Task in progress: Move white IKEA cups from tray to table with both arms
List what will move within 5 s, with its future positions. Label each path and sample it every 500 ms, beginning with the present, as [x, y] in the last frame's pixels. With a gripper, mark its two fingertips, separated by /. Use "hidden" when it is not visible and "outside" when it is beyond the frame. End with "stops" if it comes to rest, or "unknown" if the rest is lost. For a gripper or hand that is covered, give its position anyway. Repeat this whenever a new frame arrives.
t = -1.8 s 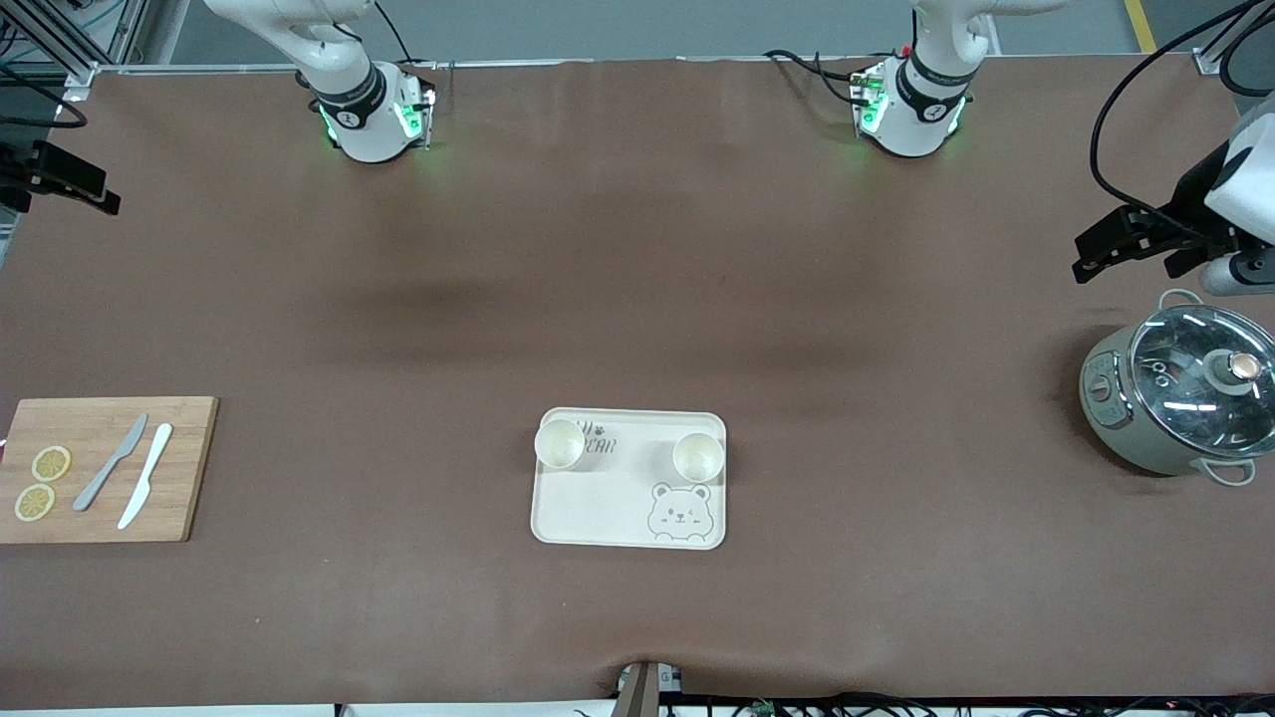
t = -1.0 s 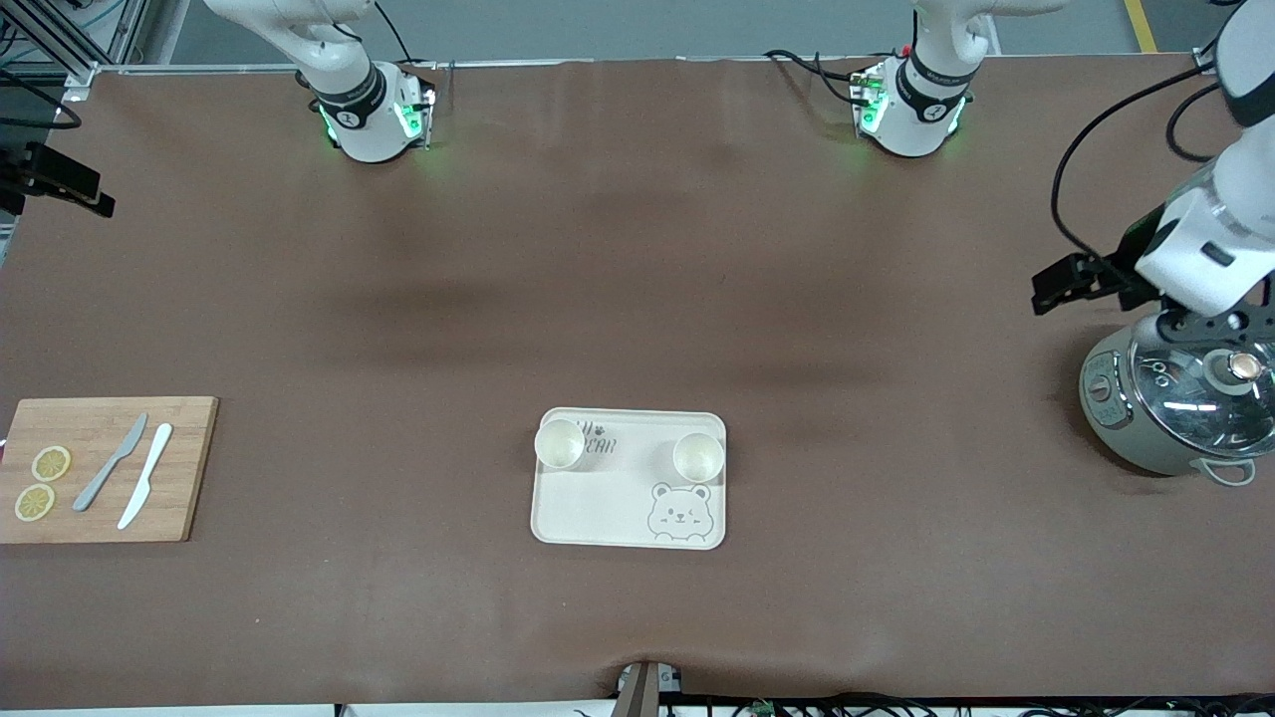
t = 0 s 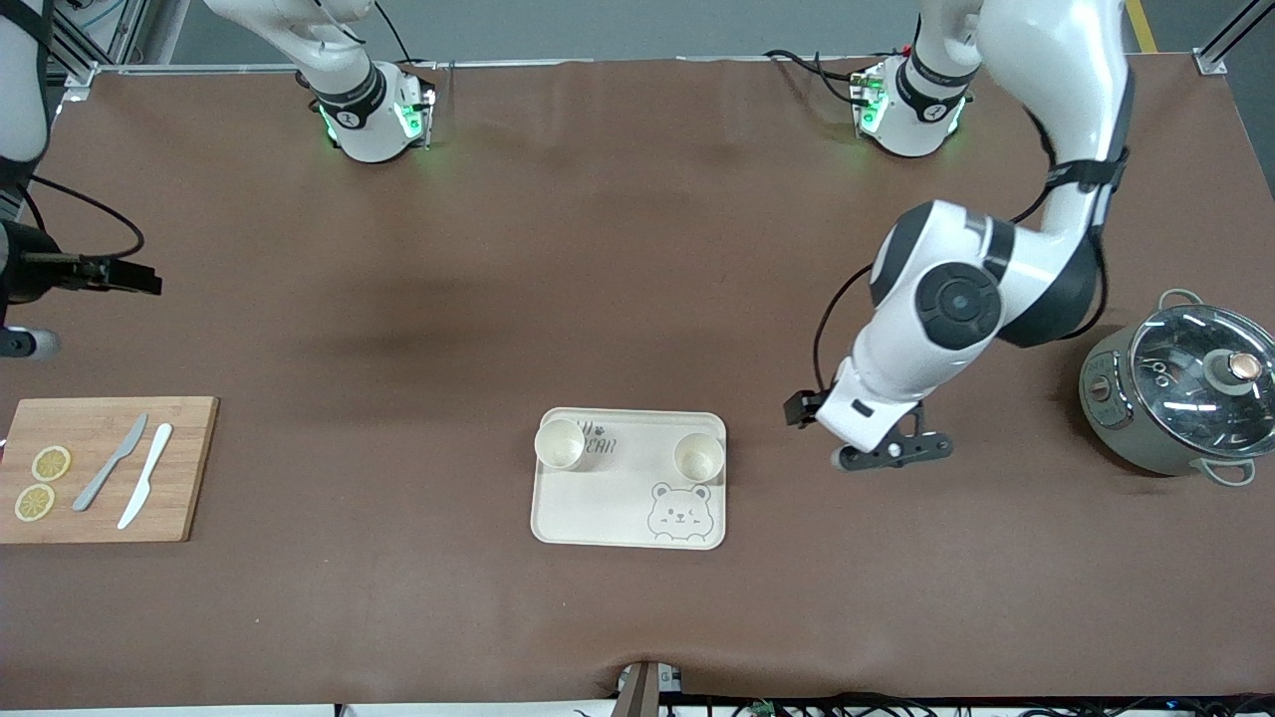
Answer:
white cup: [560, 444] [560, 444] [560, 444] [560, 444] [560, 444] [560, 444] [560, 444] [530, 437] [444, 403] [349, 369] [286, 355]
white cup: [697, 456] [697, 456] [697, 456] [698, 459] [712, 485] [812, 477] [890, 452] [927, 421] stops
robot's left gripper: [800, 422]/[864, 414] [733, 460]/[791, 452] [695, 467]/[747, 459] [705, 462]/[719, 459] [727, 487]/[729, 487] [834, 503]/[836, 502] [911, 447]/[914, 447] [954, 416]/[955, 415] [941, 418]/[943, 417] [929, 429]/[959, 416] [956, 460]/[1008, 440]
robot's right gripper: [81, 282]/[157, 286] [141, 333]/[201, 345] [254, 360]/[308, 383] [355, 372]/[407, 400] [451, 391]/[496, 426] [524, 415]/[553, 442] [553, 429]/[554, 430] [524, 425]/[525, 425] [423, 396]/[424, 396] [322, 361]/[323, 361] [254, 353]/[256, 353]

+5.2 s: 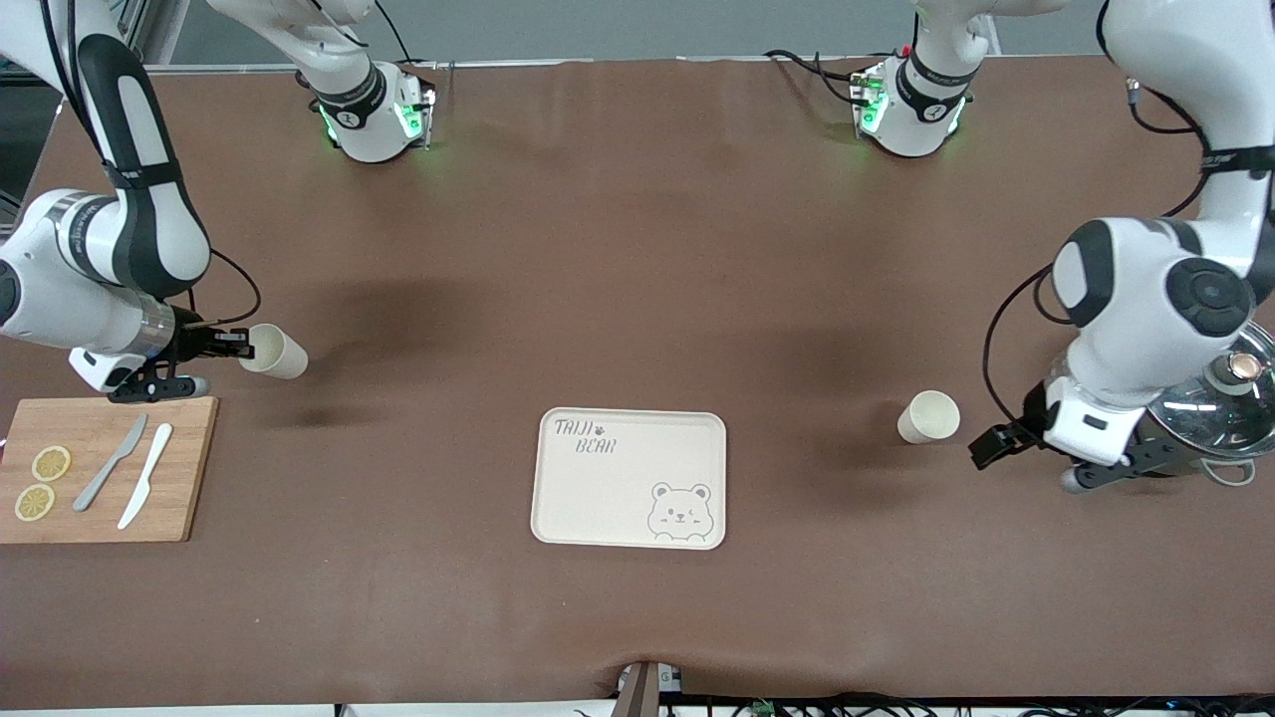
robot's left gripper: [981, 464]/[1037, 445] [1048, 441]/[1114, 421] [1134, 357]/[1214, 343] [1158, 276]/[1243, 261] [1152, 226]/[1238, 212] [1129, 228]/[1214, 216] [1118, 233]/[1203, 222] stops
robot's right gripper: [249, 353]/[250, 353] [261, 355]/[262, 355] [257, 357]/[265, 356] [223, 360]/[267, 354] [178, 374]/[234, 363] [90, 381]/[157, 367] [12, 276]/[91, 258] outside/[72, 201] [28, 200]/[116, 188] [23, 205]/[113, 195] [13, 200]/[102, 199]

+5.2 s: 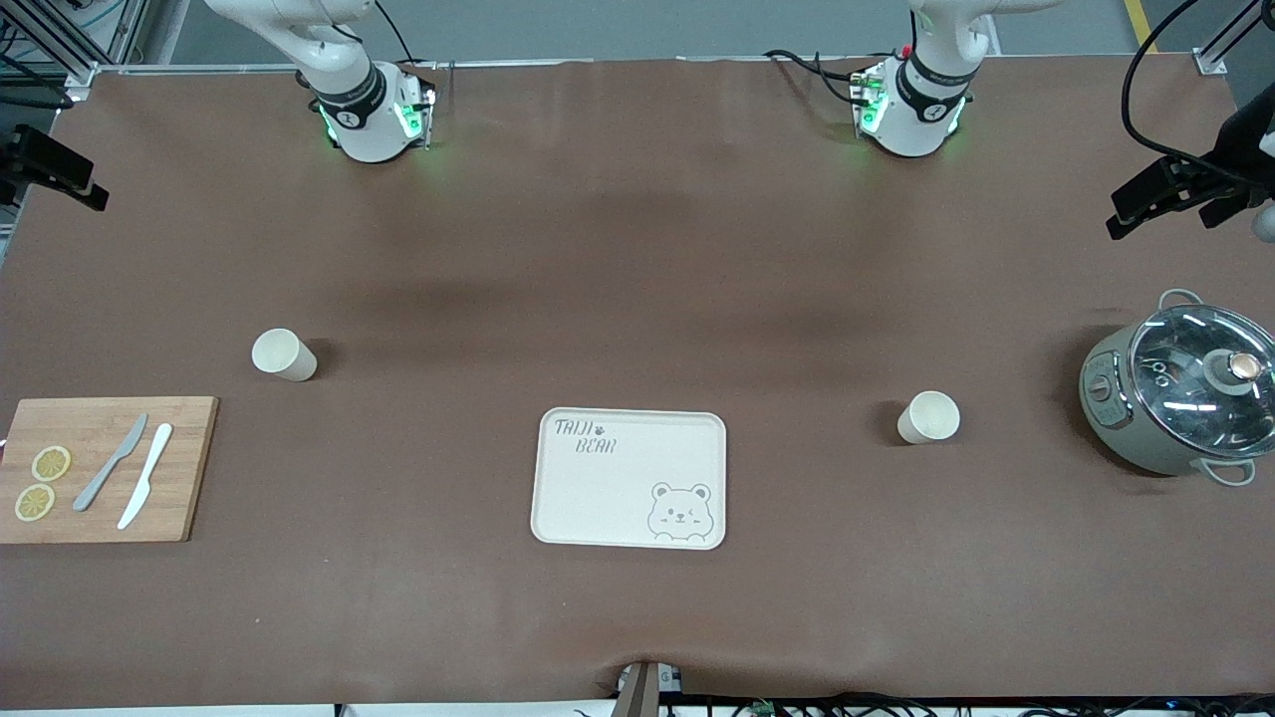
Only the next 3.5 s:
robot's left gripper: [1114, 233]/[1199, 222] [1113, 233]/[1199, 222] [1111, 233]/[1197, 223] [1111, 236]/[1197, 226] [1109, 242]/[1194, 232] [1117, 247]/[1204, 237] [1109, 256]/[1194, 246] [1090, 255]/[1176, 247]

